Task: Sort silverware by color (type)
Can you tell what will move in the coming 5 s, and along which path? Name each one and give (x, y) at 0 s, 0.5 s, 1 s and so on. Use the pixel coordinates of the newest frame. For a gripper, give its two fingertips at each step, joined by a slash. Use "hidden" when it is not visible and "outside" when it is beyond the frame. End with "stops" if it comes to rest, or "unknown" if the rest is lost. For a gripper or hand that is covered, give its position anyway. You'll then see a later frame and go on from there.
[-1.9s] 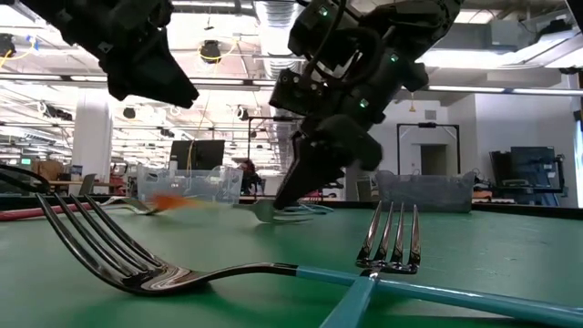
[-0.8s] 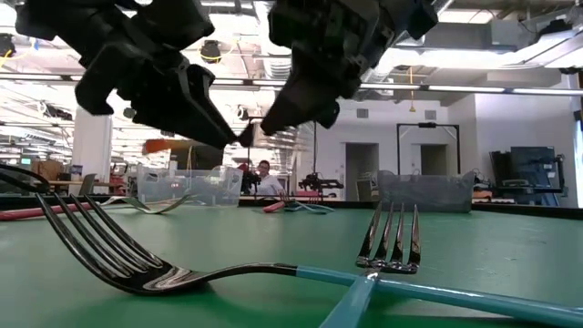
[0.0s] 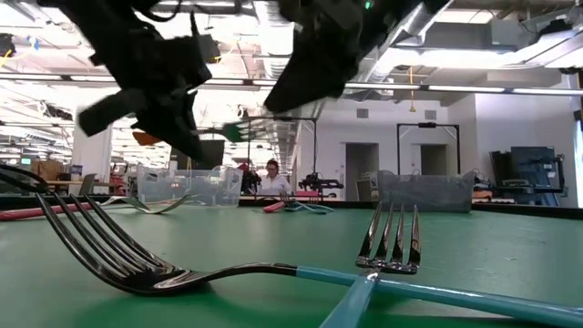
orange-handled fork: (208, 134) (194, 138) (180, 141) (182, 171) (180, 198) stops
blue-handled fork: (373, 272) (373, 272) (373, 272) (373, 272) (373, 272) (373, 272) (373, 272) (376, 273) (486, 301) (523, 310) (511, 312)
robot's left gripper: (200, 156)/(200, 156) (179, 135)/(179, 135) (171, 140)/(171, 140) (178, 168)/(178, 168) (175, 155)/(173, 163) (207, 132)/(208, 132) (218, 90)/(215, 84) (206, 79)/(195, 60) (211, 96)/(200, 76) (216, 92)/(205, 73) (224, 84)/(215, 64)
robot's right gripper: (268, 108)/(272, 114) (313, 97)/(317, 101) (298, 104)/(303, 107) (295, 104)/(301, 107) (294, 107)/(301, 111) (310, 118)/(315, 122) (335, 99)/(337, 116) (372, 199)/(371, 228) (439, 245)/(430, 256) (391, 180)/(390, 180) (448, 122)/(437, 133)

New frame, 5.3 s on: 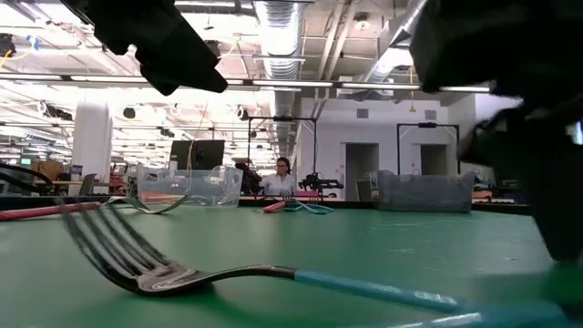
blue-handled fork: (304, 206) (304, 206) (304, 206) (304, 206) (305, 206) (308, 207) (331, 175) (382, 166) (404, 164) (413, 187) (417, 204)
robot's left gripper: (224, 84)/(215, 64) (234, 91)/(227, 74) (240, 93)/(237, 82) (242, 92)/(246, 85) (239, 94)/(246, 87) (235, 103)/(242, 97) (237, 110)/(244, 106) (232, 116)/(239, 113) (231, 120)/(239, 118) (230, 123)/(238, 120) (240, 119)/(244, 113)
robot's right gripper: outside outside/(560, 218) (323, 136)/(329, 133) (309, 178)/(318, 177) (301, 201)/(309, 202) (309, 217)/(315, 217) (329, 177)/(330, 177) (380, 163)/(380, 162) (409, 166)/(409, 166) (416, 171)/(421, 167) (381, 134)/(385, 137)

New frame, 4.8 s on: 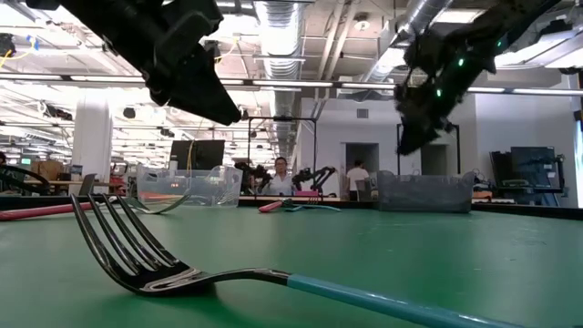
blue-handled fork: (261, 275) (261, 275) (261, 275) (261, 275) (246, 278) (246, 278) (246, 278) (271, 213) (296, 147) (311, 120) (312, 111)
blue-handled fork: hidden hidden hidden hidden hidden hidden hidden hidden (418, 221) (428, 273) (428, 273)
robot's left gripper: (231, 122)/(239, 119) (252, 127)/(243, 110) (271, 213)/(199, 208) (267, 258)/(230, 264) (302, 180)/(264, 173) (291, 208)/(182, 215) (267, 263)/(213, 285) (272, 309)/(256, 318) (258, 173)/(257, 174) (276, 118)/(276, 119) (281, 104)/(281, 104)
robot's right gripper: (396, 154)/(404, 155) (382, 127)/(384, 131) (397, 98)/(398, 105) (404, 93)/(404, 101) (407, 94)/(406, 102) (407, 93)/(407, 101) (406, 92)/(406, 101) (407, 94)/(407, 102) (396, 96)/(396, 105) (333, 76)/(332, 89) (296, 113)/(302, 127)

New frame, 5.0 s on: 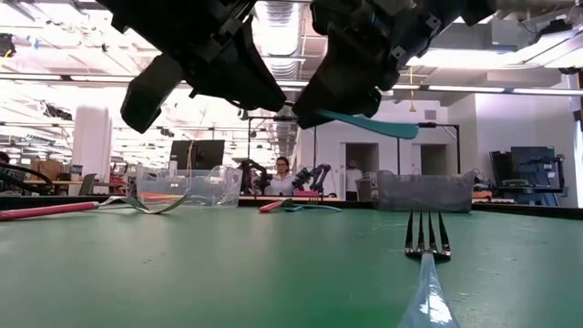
blue-handled fork: (312, 111) (328, 133) (363, 135) (396, 139) (416, 160) (421, 199) stops
robot's left gripper: (281, 104)/(281, 104) (295, 90)/(294, 95) (268, 107)/(266, 112) (216, 94)/(215, 93) (202, 115)/(201, 114) (201, 118)/(200, 117) (182, 159)/(182, 159) (189, 139)/(192, 137) (165, 146)/(172, 144) (112, 199)/(120, 196) (90, 205)/(99, 205)
robot's right gripper: (296, 113)/(302, 127) (322, 140)/(322, 141) (371, 143)/(372, 143) (391, 144)/(391, 144) (406, 153)/(406, 153) (409, 157)/(412, 153) (365, 130)/(367, 131) (336, 55)/(340, 63) (341, 89)/(345, 96) (346, 96)/(351, 102) (346, 96)/(351, 102)

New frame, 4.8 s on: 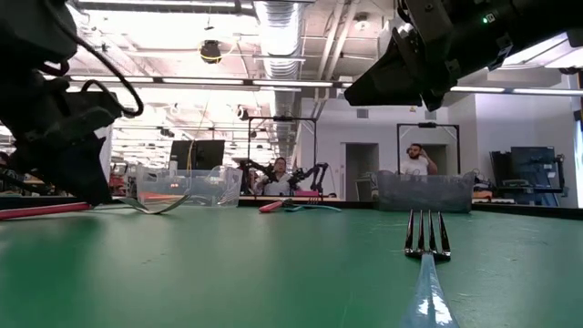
pink-handled fork: (72, 207) (70, 205) (70, 205) (69, 206) (102, 172) (157, 115) hidden hidden hidden hidden hidden
robot's left gripper: (99, 204)/(107, 202) (108, 195)/(115, 193) (88, 181)/(96, 184) (66, 208)/(74, 211) (123, 193)/(123, 193) (161, 120)/(157, 118) outside outside outside outside outside
robot's right gripper: (346, 96)/(351, 102) (346, 97)/(350, 103) (346, 99)/(348, 106) (344, 106)/(346, 112) (333, 91)/(336, 101) (284, 94)/(288, 107) (275, 93)/(279, 104) (277, 99)/(281, 110) stops

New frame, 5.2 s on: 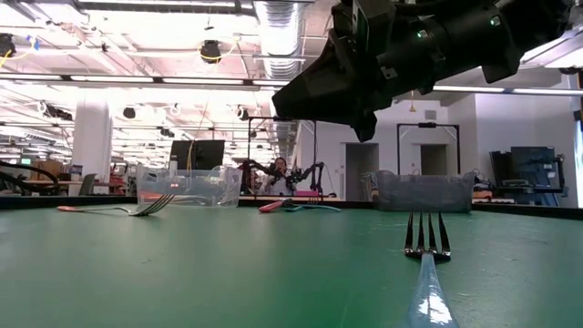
blue-handled fork: (311, 207) (311, 207) (311, 207) (311, 207) (312, 207) (313, 207) (315, 207) (353, 169) (388, 168) (416, 197) (422, 202)
robot's left gripper: outside outside outside (166, 72)/(160, 71) (220, 97)/(222, 96) (209, 109)/(215, 112) (214, 159)/(221, 160) (215, 171)/(223, 171) (240, 146)/(249, 144) (233, 156)/(241, 155) (223, 155)/(232, 156)
robot's right gripper: (275, 101)/(280, 112) (275, 101)/(279, 112) (278, 77)/(283, 88) (309, 137)/(315, 141) (323, 184)/(329, 185) (320, 209)/(325, 209) (328, 213)/(329, 213) (351, 161)/(352, 161) (418, 154)/(419, 153) (429, 164)/(432, 158) (379, 146)/(389, 149)

